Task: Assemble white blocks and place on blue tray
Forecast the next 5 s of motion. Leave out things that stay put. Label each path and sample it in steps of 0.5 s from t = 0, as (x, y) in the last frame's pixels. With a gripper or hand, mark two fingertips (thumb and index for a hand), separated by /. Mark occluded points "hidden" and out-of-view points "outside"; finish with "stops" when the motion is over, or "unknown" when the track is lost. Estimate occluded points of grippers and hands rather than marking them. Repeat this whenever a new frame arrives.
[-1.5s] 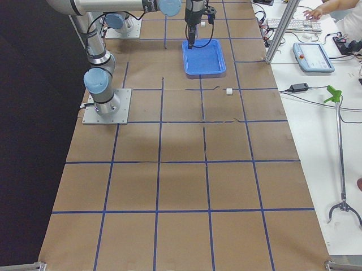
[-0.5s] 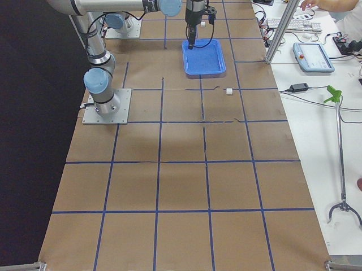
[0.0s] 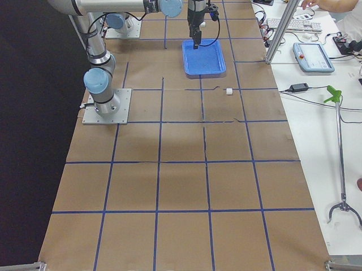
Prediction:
white block: (203, 24) hidden hidden hidden hidden hidden (203, 26) (203, 32) (203, 38) (202, 44) (202, 48)
robot's left gripper: outside outside outside/(187, 2) (199, 5)/(199, 12) (203, 16)/(203, 23) (202, 21)/(202, 27) (203, 21)/(203, 24) (206, 24)/(204, 26) (206, 36)/(202, 38) (205, 43)/(201, 45) (205, 50)/(201, 50)
robot's right gripper: (192, 38)/(196, 49) (192, 43)/(203, 52) (198, 53)/(215, 57) (216, 63)/(233, 60) (225, 70)/(241, 68) (222, 81)/(237, 81) (220, 87)/(235, 86) (220, 90)/(234, 89) (220, 91)/(233, 91) (222, 91)/(230, 90) (225, 91)/(230, 91)

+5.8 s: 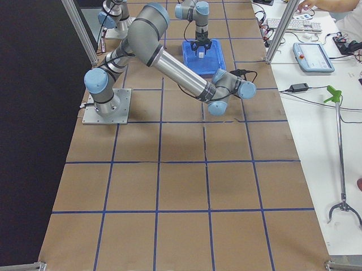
robot's left gripper: (205, 53)/(197, 54) (208, 47)/(196, 49) (204, 31)/(192, 33) (194, 13)/(182, 16) (192, 1)/(182, 6) outside/(181, 0) outside outside stops
robot's right gripper: (229, 86)/(234, 85) (223, 76)/(228, 75) (213, 69)/(218, 68) (207, 60)/(212, 59) (202, 56)/(207, 55) (202, 56)/(207, 56) (200, 58)/(205, 57) stops

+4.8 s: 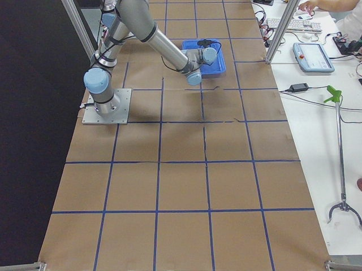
human hand: (303, 10)/(298, 10) (303, 10)/(298, 10) (304, 9)/(299, 10) (304, 8)/(299, 9) (304, 8)/(300, 9) (305, 10)/(301, 11) (305, 12)/(301, 13) (309, 13)/(305, 14) (316, 14)/(313, 14) (323, 15)/(320, 15) (325, 15)/(322, 15)
robot's right gripper: (198, 58)/(203, 57) (198, 58)/(203, 57) (198, 58)/(204, 57) (198, 58)/(204, 57) (198, 57)/(204, 57) (197, 58)/(203, 58) (197, 58)/(203, 58) (197, 58)/(203, 58) (197, 56)/(206, 55) (201, 52)/(214, 51) (202, 50)/(215, 54)

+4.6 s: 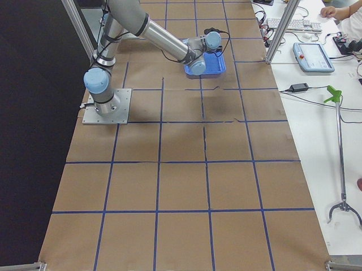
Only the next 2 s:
robot's right gripper: (202, 51)/(215, 51) (201, 50)/(214, 54) (201, 49)/(212, 57) (197, 44)/(203, 55) (191, 35)/(193, 47)

